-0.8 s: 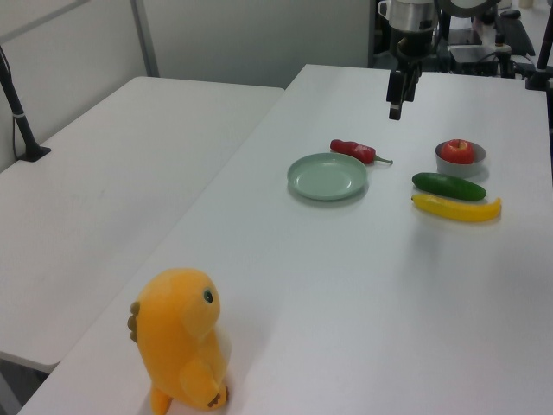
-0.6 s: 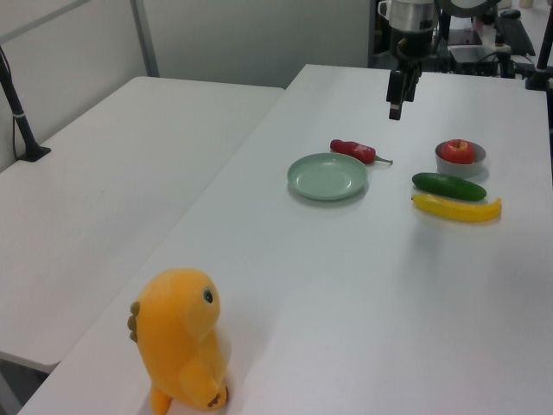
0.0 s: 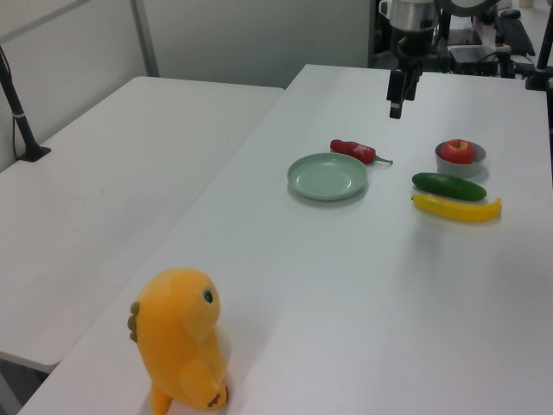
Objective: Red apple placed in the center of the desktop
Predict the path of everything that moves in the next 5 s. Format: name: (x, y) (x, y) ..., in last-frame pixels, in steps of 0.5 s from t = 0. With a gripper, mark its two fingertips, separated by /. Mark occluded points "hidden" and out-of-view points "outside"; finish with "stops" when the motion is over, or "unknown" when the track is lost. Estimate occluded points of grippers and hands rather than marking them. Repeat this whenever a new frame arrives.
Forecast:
red apple: (457, 155) (457, 155) (457, 155) (457, 155) (457, 155) (457, 155) (457, 155) (458, 144) (455, 135) (436, 130) (404, 140)
gripper: (409, 101)/(396, 118) (420, 92)/(407, 109) (439, 101)/(435, 122) (455, 122)/(461, 143) (455, 134)/(462, 155) (456, 142)/(463, 159) (457, 144)/(463, 158) (458, 138)/(464, 152) (457, 120)/(463, 135) (439, 115)/(443, 130) (412, 127)/(412, 141)

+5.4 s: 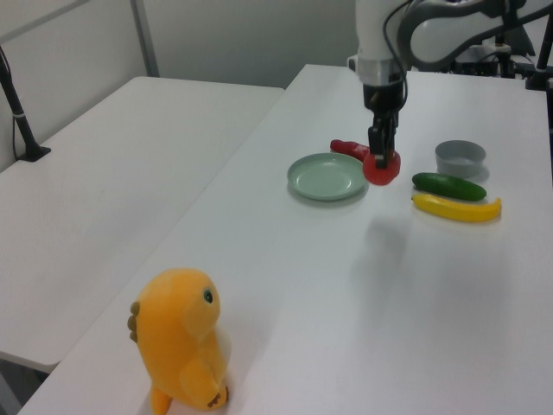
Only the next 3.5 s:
red apple: (381, 167) (365, 193) (360, 203) (359, 201) (360, 202) (359, 205) stops
gripper: (390, 153)/(383, 168) (376, 182)/(364, 197) (369, 190)/(358, 206) (369, 187)/(356, 205) (370, 182)/(353, 205) (368, 175)/(351, 198) (383, 122)/(369, 144) (406, 98)/(391, 114)

